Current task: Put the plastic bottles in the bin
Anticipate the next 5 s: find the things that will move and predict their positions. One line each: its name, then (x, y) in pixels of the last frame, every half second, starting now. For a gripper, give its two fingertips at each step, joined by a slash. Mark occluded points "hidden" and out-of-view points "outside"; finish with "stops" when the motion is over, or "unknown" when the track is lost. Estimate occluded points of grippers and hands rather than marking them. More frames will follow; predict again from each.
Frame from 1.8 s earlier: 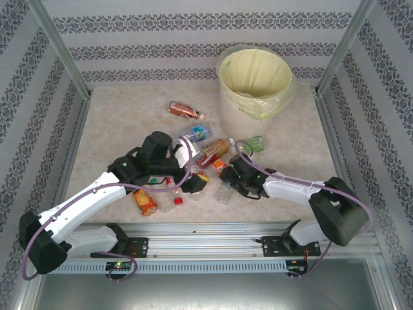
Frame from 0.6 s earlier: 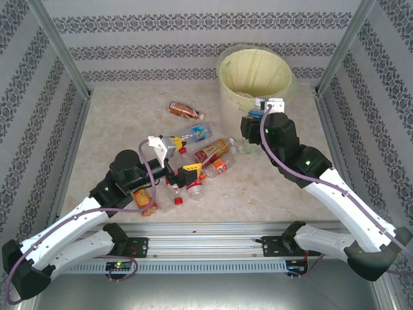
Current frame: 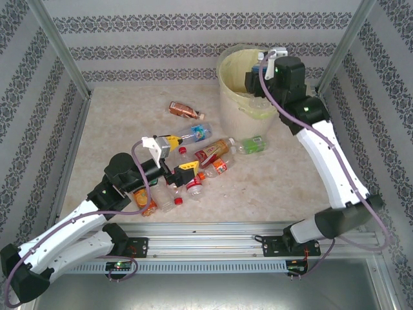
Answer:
clear bottle with light blue label: (260, 83) (256, 86) (252, 89) (248, 92) hidden hidden hidden hidden hidden hidden hidden
robot's left gripper: (183, 141)/(198, 162) (177, 138)/(195, 157) (177, 138)/(194, 157) (177, 138)/(195, 157) (177, 138)/(195, 157) (179, 142)/(196, 164) (185, 146)/(199, 169) (188, 145)/(203, 166) (190, 148)/(205, 168) (189, 149)/(204, 169) (191, 151)/(205, 171)
robot's right gripper: (251, 75)/(268, 74) (245, 61)/(260, 61) (242, 74)/(255, 75) (241, 82)/(260, 83) (244, 69)/(265, 72) (259, 77)/(283, 81) (258, 126)/(276, 135) (230, 152)/(246, 162) (218, 158)/(231, 170) (215, 162)/(227, 174) (216, 161)/(226, 172)

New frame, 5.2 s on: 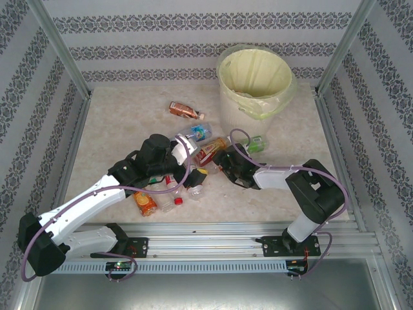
small clear bottle with orange label and cap: (219, 165) (235, 169) (249, 150) (262, 132) (264, 107) (262, 82) (258, 71) (251, 83) (246, 91) (243, 93) (241, 94)
robot's left gripper: (192, 152)/(206, 172) (193, 151)/(207, 172) (189, 149)/(203, 170) (188, 146)/(203, 168) (185, 145)/(200, 167) (178, 141)/(195, 163) (177, 140)/(194, 161) (178, 142)/(195, 162) (179, 142)/(196, 162) (180, 143)/(197, 164) (190, 147)/(203, 171)
robot's right gripper: (216, 158)/(225, 168) (232, 161)/(240, 169) (251, 156)/(260, 161) (259, 133)/(272, 134) (261, 102)/(277, 100) (265, 65)/(280, 64) (250, 67)/(262, 66) (242, 85)/(258, 84) (240, 83)/(259, 83) (251, 67)/(273, 69) (263, 100)/(284, 107)

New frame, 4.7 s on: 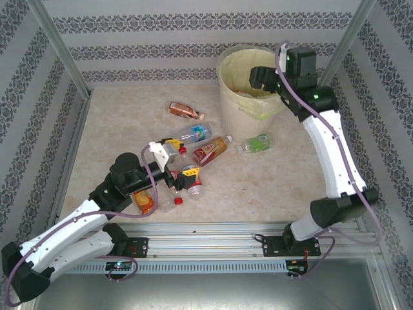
bottle with green label: (256, 144) (256, 144) (256, 144) (256, 144) (255, 144) (255, 145) (256, 144) (261, 143) (278, 139) (283, 125) (269, 97)
robot's left gripper: (184, 145)/(199, 168) (192, 149)/(205, 172) (194, 151)/(206, 173) (194, 152)/(206, 174) (193, 152)/(206, 174) (193, 152)/(206, 174) (193, 152)/(206, 174) (193, 152)/(206, 174) (191, 150)/(205, 171) (190, 148)/(204, 169) (177, 145)/(195, 165)
robot's right gripper: (255, 73)/(277, 76) (264, 116)/(282, 125) (264, 137)/(275, 152) (261, 137)/(269, 152) (258, 137)/(264, 153) (258, 135)/(262, 150) (259, 136)/(263, 149) (263, 137)/(267, 148) (281, 136)/(287, 146) (292, 115)/(303, 122) (277, 65)/(292, 69)

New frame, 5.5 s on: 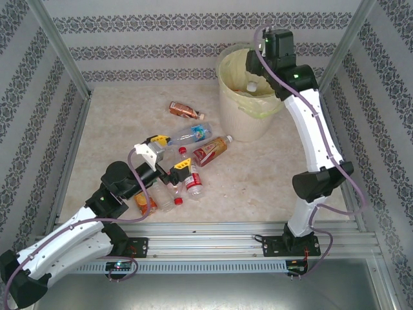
bottle with green label: (256, 70) (247, 86) (250, 93) stops
brown coffee bottle: (185, 111) (185, 111) (185, 111) (185, 111) (185, 111) (185, 111) (185, 111) (185, 111) (185, 111) (185, 111) (186, 95)
robot's left gripper: (170, 139)/(190, 158) (169, 138)/(189, 158) (173, 140)/(192, 160) (181, 133)/(200, 151) (168, 131)/(193, 137) (164, 119)/(188, 114) (170, 112)/(187, 97) (177, 116)/(190, 101) (179, 117)/(190, 104) (181, 116)/(187, 108) (181, 100)/(188, 94)
robot's right gripper: (254, 58)/(268, 59) (243, 75)/(258, 75) (239, 75)/(264, 76) (250, 79)/(277, 80) (261, 121)/(287, 121) (259, 149)/(281, 149) (256, 154)/(277, 154) (256, 156)/(277, 156) (258, 156)/(278, 157) (257, 157)/(277, 158) (243, 157)/(260, 156)

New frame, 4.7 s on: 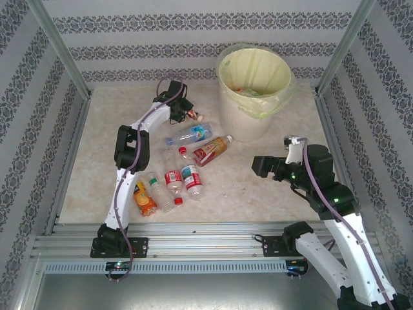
brown coffee bottle: (185, 110) (187, 84) (196, 99) (203, 105) (213, 101) (226, 95) (251, 71) (255, 73) (248, 88) (248, 94) hidden
robot's left gripper: (181, 115)/(188, 108) (183, 90)/(191, 84) (194, 111)/(199, 107) (203, 111)/(206, 108) (203, 111)/(208, 108) (194, 105)/(202, 108) (178, 115)/(193, 127) (175, 124)/(191, 137) (176, 123)/(192, 136) (176, 126)/(193, 139) (171, 135)/(190, 144)
robot's right gripper: (253, 159)/(273, 159) (235, 155)/(251, 153) (213, 138)/(226, 140) (201, 126)/(211, 129) (203, 124)/(208, 126) (221, 115)/(227, 116) (248, 85)/(255, 88) (249, 82)/(257, 83) (246, 85)/(260, 87) (253, 89)/(269, 91) (231, 149)/(246, 148)

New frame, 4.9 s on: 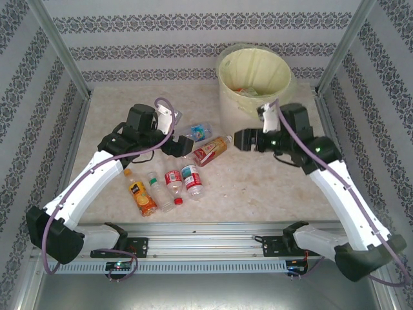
water bottle with red and white label: (190, 174) (190, 174) (190, 174) (191, 174) (192, 174) (195, 168) (202, 157) (211, 147) (223, 134) (234, 120) (247, 98)
robot's left gripper: (175, 132)/(193, 143) (155, 156)/(177, 155) (170, 171)/(189, 167) (180, 168)/(198, 164) (182, 170)/(199, 166) (186, 169)/(199, 166) (194, 154)/(206, 150) (201, 151)/(212, 147) (203, 147)/(217, 141) (204, 133)/(218, 132) (196, 125)/(210, 141)
robot's right gripper: (235, 137)/(251, 137) (224, 164)/(240, 162) (223, 165)/(238, 163) (224, 168)/(239, 165) (226, 168)/(241, 166) (228, 169)/(243, 168) (219, 163)/(235, 164) (206, 162)/(221, 164) (207, 161)/(216, 163) (220, 155)/(230, 155) (240, 117)/(253, 117)

